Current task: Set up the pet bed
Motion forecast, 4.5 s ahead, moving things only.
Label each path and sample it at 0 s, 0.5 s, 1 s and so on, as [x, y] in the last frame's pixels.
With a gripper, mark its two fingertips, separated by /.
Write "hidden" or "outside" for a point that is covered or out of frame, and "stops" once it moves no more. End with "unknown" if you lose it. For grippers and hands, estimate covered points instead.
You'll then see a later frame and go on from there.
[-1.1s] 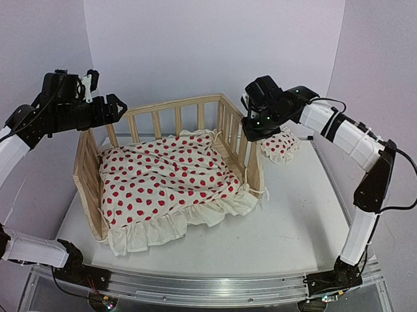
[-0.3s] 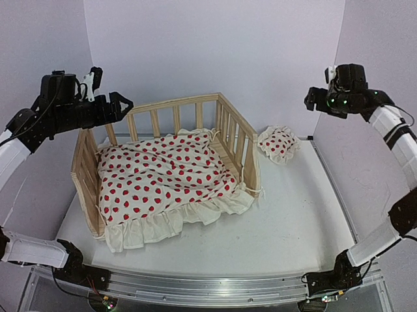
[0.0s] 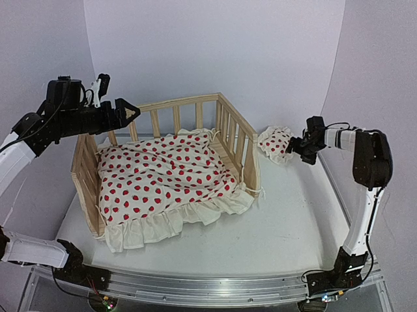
small strawberry-print pillow: [279, 144] [278, 143] [285, 122] [281, 77] [239, 63] [203, 94] [180, 126] [152, 166] [119, 166] [114, 178]
robot's left gripper: [119, 119]/[139, 112] [124, 121]/[143, 113] [137, 116]/[149, 106] [197, 101]/[198, 88] [208, 74]/[182, 64] [196, 84]/[189, 75] [167, 100]/[168, 99] [130, 158]/[131, 158] [113, 156]/[114, 157] [112, 164]/[112, 165]
robot's right gripper: [286, 150]/[303, 159] [279, 144]/[292, 154] [284, 145]/[284, 146] [301, 49]/[300, 50] [230, 85]/[229, 86] [208, 114]/[208, 114] [209, 135]/[224, 141] [248, 144]/[272, 140] [250, 150]/[273, 144] [250, 150]/[273, 144]

